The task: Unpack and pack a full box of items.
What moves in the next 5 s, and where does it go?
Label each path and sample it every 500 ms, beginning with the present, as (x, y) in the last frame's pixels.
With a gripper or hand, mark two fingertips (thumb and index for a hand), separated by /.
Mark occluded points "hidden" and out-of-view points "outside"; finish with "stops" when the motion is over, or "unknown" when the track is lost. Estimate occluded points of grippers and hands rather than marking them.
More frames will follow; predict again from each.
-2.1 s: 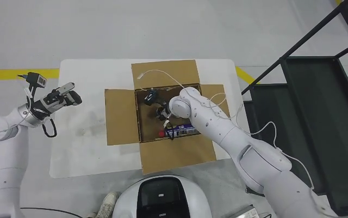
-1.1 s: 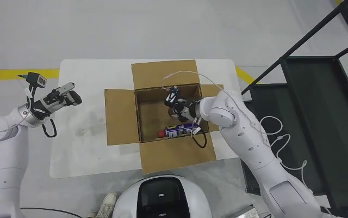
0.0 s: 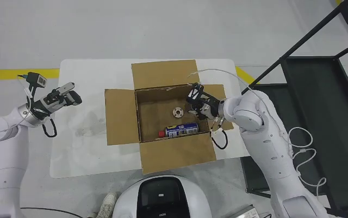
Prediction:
black cylindrical part: (195, 107) (223, 100) (230, 93) (231, 96) (231, 100) (231, 101) (231, 102) (231, 102) hidden hidden hidden
robot's right gripper: (189, 113)/(194, 104) (221, 103)/(228, 96) (227, 95)/(235, 91) (226, 98)/(233, 95) (224, 102)/(231, 100) (224, 104)/(231, 102) (225, 97)/(246, 92) (228, 85)/(252, 75) (196, 112)/(213, 87) (177, 123)/(190, 96) (177, 123)/(191, 96)

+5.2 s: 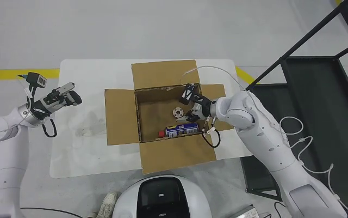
robot's right gripper: (177, 123)/(190, 97) (168, 121)/(185, 102) (168, 121)/(185, 102) (168, 121)/(185, 102) (168, 121)/(185, 102) (168, 121)/(185, 102) (166, 122)/(184, 107) (164, 117)/(185, 105) (165, 116)/(186, 106) stops

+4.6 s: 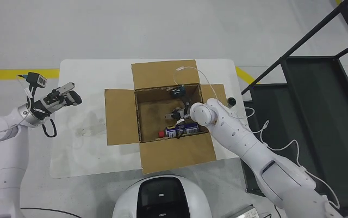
silver metal flange: (178, 112) (178, 112) (177, 112) (177, 112) (176, 112) (176, 112) (176, 112) (179, 108) (199, 104) (230, 106) (235, 114)
robot's right gripper: (164, 117)/(186, 108) (165, 117)/(183, 109) (169, 113)/(176, 110) (170, 116)/(178, 111) (170, 116)/(178, 111) (170, 116)/(178, 111) (170, 116)/(178, 111) (170, 116)/(178, 111) (190, 103)/(198, 99) (230, 107)/(238, 106) (228, 113)/(236, 113)

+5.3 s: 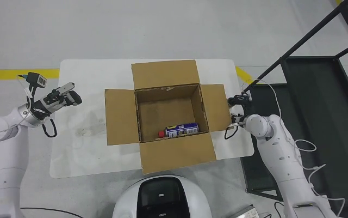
robot's right gripper: (225, 118)/(233, 118) (225, 121)/(232, 121) (225, 122)/(232, 122) (223, 117)/(246, 120) (232, 102)/(261, 104) (185, 108)/(212, 92) (171, 119)/(192, 97) (172, 128)/(183, 98) (166, 132)/(171, 104) (170, 136)/(173, 109) (169, 137)/(172, 112)

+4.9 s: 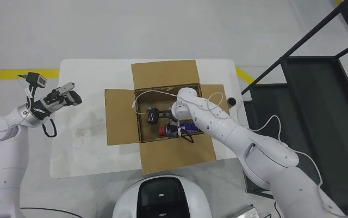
blue spray can with red cap: (179, 129) (179, 123) (181, 118) (182, 116) (181, 105) (205, 110) (214, 110) (226, 109) (245, 130) (245, 130) (262, 135)
robot's right gripper: (169, 137)/(172, 111) (167, 130)/(169, 118) (168, 123)/(170, 111) (167, 120)/(169, 107) (171, 110)/(175, 94) (197, 114)/(203, 98) (208, 113)/(215, 97) (223, 111)/(230, 96) (244, 130)/(253, 120) (244, 130)/(253, 120) (265, 133)/(276, 125)

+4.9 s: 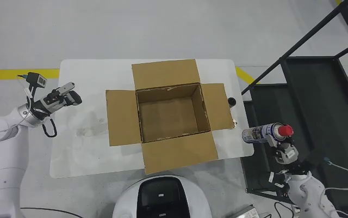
blue spray can with red cap: (266, 134) (246, 141) (244, 139) (243, 137) (241, 136) (241, 136) (242, 136) (244, 134) (253, 126) (247, 121) (238, 116)
robot's right gripper: (266, 134)/(277, 125) (243, 142)/(254, 134) (240, 138)/(251, 131) (238, 135)/(249, 129) (236, 143)/(258, 131) (231, 147)/(254, 135) (231, 139)/(254, 128) (238, 136)/(248, 130) (243, 131)/(257, 122) (227, 120)/(242, 109) (226, 120)/(241, 108)

